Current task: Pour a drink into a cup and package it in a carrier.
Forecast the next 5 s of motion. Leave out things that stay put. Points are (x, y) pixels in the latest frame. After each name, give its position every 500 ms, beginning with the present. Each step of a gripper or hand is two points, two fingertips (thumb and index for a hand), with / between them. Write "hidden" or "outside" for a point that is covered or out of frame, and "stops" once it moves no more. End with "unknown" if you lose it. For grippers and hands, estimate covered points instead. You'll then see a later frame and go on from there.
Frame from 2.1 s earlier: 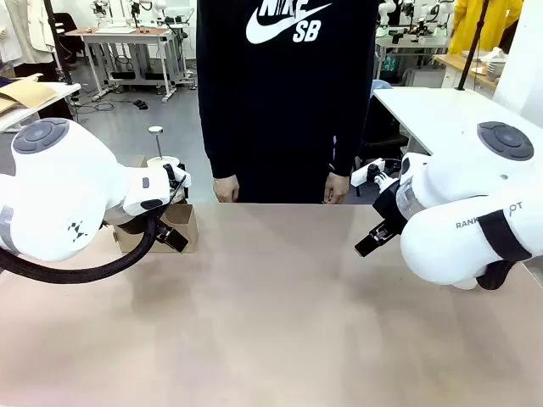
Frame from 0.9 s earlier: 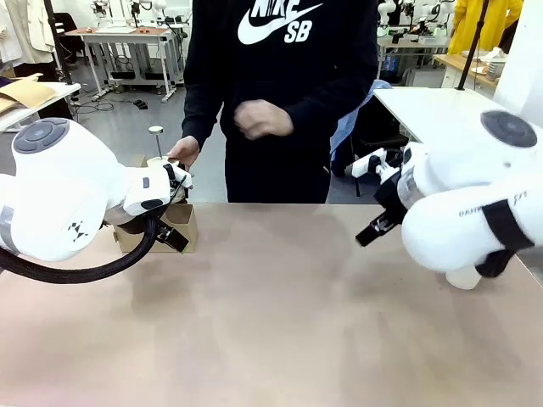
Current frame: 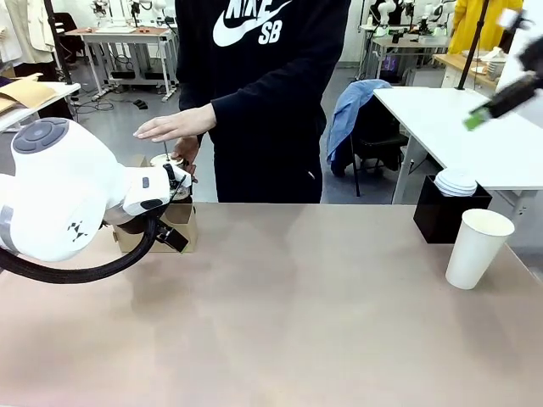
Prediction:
glass French press: (174, 184) (174, 184) (174, 184) (174, 184) (174, 184) (174, 184) (175, 184) (179, 166) (182, 130) (185, 114) (198, 115)
hand on the left: (172, 155)/(182, 166) (173, 156)/(182, 167) (173, 156)/(182, 167) (173, 156)/(183, 167) (174, 157)/(184, 168) (174, 157)/(184, 168) (176, 157)/(186, 168) (178, 137)/(184, 149) (178, 108)/(176, 120) outside outside
hand on the right: (160, 127)/(134, 135) (163, 127)/(135, 141) (166, 125)/(137, 146) (165, 125)/(139, 149) (166, 132)/(144, 155) (166, 136)/(146, 157) (166, 137)/(147, 157) (175, 118)/(157, 135) (187, 77)/(171, 88) (191, 61)/(176, 67) (208, 63)/(191, 68)
robot's right gripper: (470, 118)/(462, 125) outside outside outside (532, 222)/outside (512, 234)/(522, 258) (510, 234)/(519, 258) (494, 232)/(503, 255) (477, 234)/(487, 256) (462, 234)/(473, 256) (455, 235)/(465, 254)

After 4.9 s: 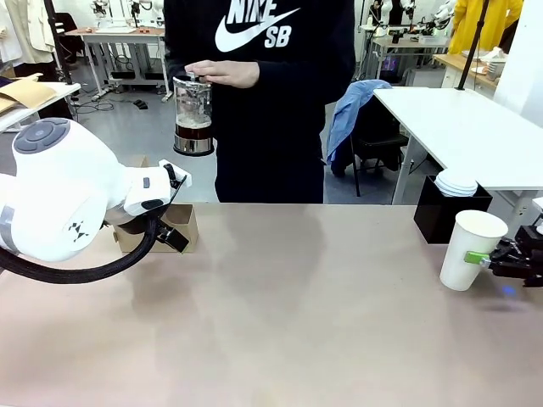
glass French press: (193, 115) (218, 115) (233, 115) (238, 117) (249, 118) (268, 119) (286, 130) (296, 137) (297, 136) stops
white paper cup: (470, 249) (470, 249) (456, 223) (406, 180) (352, 169) (329, 184) (325, 187) stops
hand on the left: outside (214, 83)/(206, 95) (223, 83)/(214, 96) (229, 82)/(220, 99) (239, 82)/(231, 101) (256, 84)/(251, 104) (279, 93)/(275, 111) (299, 100)/(293, 116) (308, 100)/(301, 114) (311, 99)/(307, 114) (317, 100)/(312, 114)
hand on the right: (202, 64)/(185, 68) (231, 62)/(213, 67) (246, 63)/(228, 68) (253, 64)/(236, 69) (264, 66)/(248, 72) (282, 69)/(269, 76) (295, 88)/(296, 96) (305, 103)/(318, 106) (312, 106)/(329, 113) (316, 108)/(334, 116) (320, 109)/(339, 120)
robot's right gripper: (453, 235)/(463, 253) (455, 236)/(464, 253) (452, 216)/(455, 231) (397, 159)/(392, 170) (337, 161)/(325, 169) (321, 177)/(309, 186) stops

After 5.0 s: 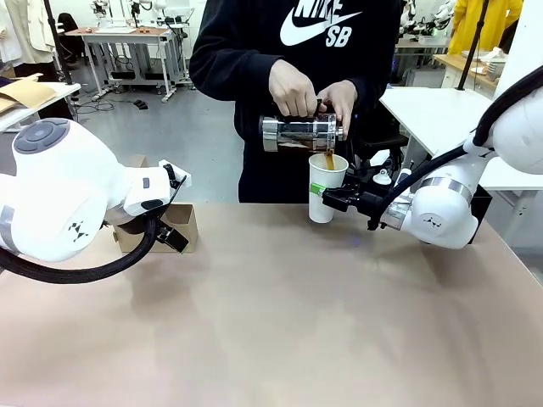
glass French press: (300, 133) (300, 136) (300, 140) (241, 152) (172, 180) (158, 187) stops
hand on the left: (317, 100)/(312, 114) (316, 102)/(311, 116) (286, 109)/(283, 124) (231, 121)/(231, 137) (176, 148)/(181, 159) (170, 162)/(175, 172) (189, 197)/(184, 203) (221, 203)/(216, 210) (241, 200)/(235, 206) (265, 197)/(260, 205) (288, 184)/(287, 202)
hand on the right: (320, 109)/(339, 120) (318, 109)/(338, 120) (289, 102)/(301, 101) (243, 99)/(231, 109) (180, 120)/(164, 145) (177, 119)/(156, 155) outside (391, 164)/(405, 172) (445, 161)/(458, 174) (447, 145)/(461, 155) (403, 136)/(415, 149)

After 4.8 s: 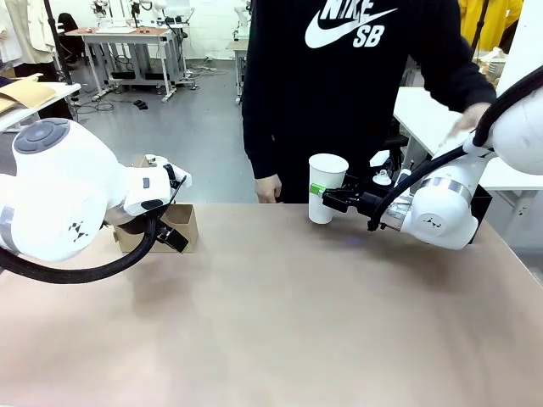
glass French press: (158, 187) (158, 187) (158, 187) (158, 187) (158, 187) (159, 187) (165, 184) (171, 181) (188, 173) (258, 161) (333, 158)
white paper cup: (325, 187) (325, 187) (325, 188) (324, 190) (324, 191) (326, 186) (337, 168) (348, 150) (359, 123) (358, 90) (355, 87)
white plastic lid: (459, 142) (342, 139) (327, 160) (327, 163) (327, 165) (330, 160) (342, 140) (354, 119) (367, 88) (367, 48) (364, 43)
hand on the left: (279, 195)/(275, 204) (302, 167)/(306, 198) (310, 172)/(309, 205) (306, 172)/(308, 203) (290, 178)/(293, 203) (234, 197)/(228, 203) (213, 179)/(213, 189) (193, 162)/(198, 174) (188, 142)/(196, 156) (249, 127)/(253, 144) (320, 135)/(320, 150)
hand on the right: (448, 136)/(462, 144) (335, 137)/(344, 155) (302, 154)/(311, 170) (311, 145)/(319, 163) (325, 147)/(332, 163) (354, 181)/(359, 188) (352, 188)/(358, 193) (351, 195)/(357, 199) (354, 200)/(360, 203) (365, 196)/(369, 201) outside
robot's right gripper: (323, 177)/(311, 187) (323, 177)/(311, 187) (323, 178)/(311, 187) (322, 180)/(310, 189) (322, 179)/(310, 189) (323, 179)/(310, 189) (323, 179)/(310, 189) (327, 174)/(316, 184) (353, 112)/(347, 120) (346, 72)/(343, 76) (347, 75)/(344, 79)

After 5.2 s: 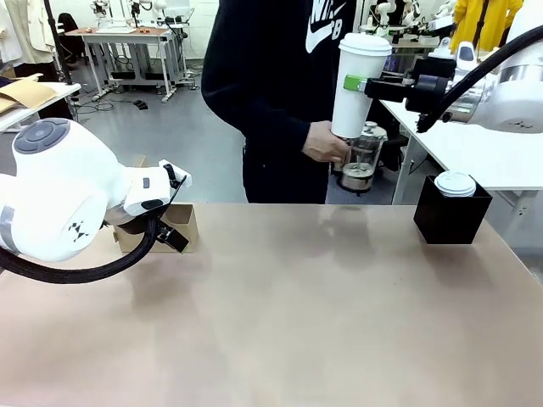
glass French press: (362, 158) (395, 119) (402, 95) hidden hidden hidden hidden hidden hidden hidden hidden
white lidded paper cup: hidden hidden (130, 209) (130, 209) (130, 209) (130, 209) (130, 209) (130, 209) (130, 209) (132, 208) (130, 197)
hand on the left: (349, 141)/(349, 153) (384, 108)/(385, 119) outside outside outside outside outside outside outside outside outside
hand on the right: outside outside outside outside outside outside outside outside outside (359, 153)/(365, 158) (372, 151)/(378, 155)
robot's left gripper: (187, 252)/(160, 233) (187, 252)/(160, 233) (183, 219)/(151, 203) (168, 167)/(129, 156) (158, 156)/(120, 153) (167, 169)/(128, 167) (164, 171)/(133, 169) (155, 177)/(148, 177) (155, 178)/(151, 178) (154, 178)/(153, 178) (153, 167)/(152, 167)

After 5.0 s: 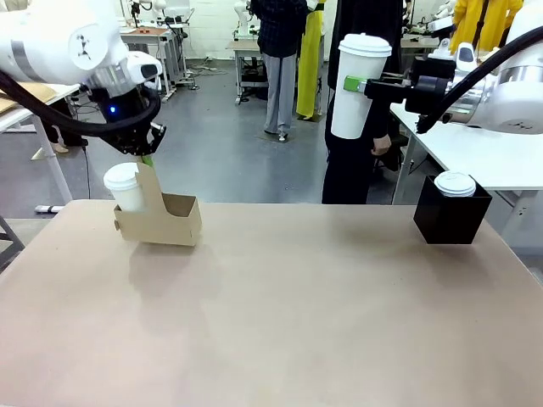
white paper cup: (357, 88) (357, 88) (357, 88) (357, 88) (357, 88) (357, 88) (347, 100) (323, 131) (298, 162) (296, 167) (297, 189)
white plastic lid: (366, 44) (366, 44) (366, 44) (366, 44) (366, 44) (366, 44) (355, 58) (329, 92) (302, 125) (299, 132) (301, 154)
cardboard cup carrier: (158, 211) (191, 205) (235, 248) (257, 268) (260, 276) stops
white lidded paper cup: (130, 197) (161, 189) (208, 232) (231, 254) (235, 261) stops
hand on the left: outside outside outside outside outside outside outside outside outside (269, 144)/(266, 150) (244, 145)/(243, 152)
hand on the right: (372, 151)/(378, 155) (373, 150)/(378, 154) (374, 150)/(379, 154) (375, 152)/(380, 156) (376, 152)/(381, 156) (373, 154)/(380, 158) (372, 155)/(378, 159) outside outside outside (319, 141)/(317, 148)
robot's left gripper: (153, 167)/(152, 167) (183, 154)/(182, 154) (236, 196)/(235, 196) (262, 222)/(260, 222) (269, 232)/(268, 232) (274, 232)/(262, 232) (280, 216)/(253, 216) (259, 178)/(215, 176) (170, 200)/(138, 188) (172, 199)/(141, 187) (149, 204)/(122, 190)
robot's right gripper: (347, 76)/(344, 80) (347, 76)/(344, 80) (347, 76)/(344, 80) (347, 76)/(344, 80) (347, 76)/(344, 80) (347, 76)/(344, 80) (347, 77)/(343, 81) (320, 111)/(323, 124) (276, 150)/(287, 168) (278, 153)/(289, 171) (278, 176)/(291, 194)

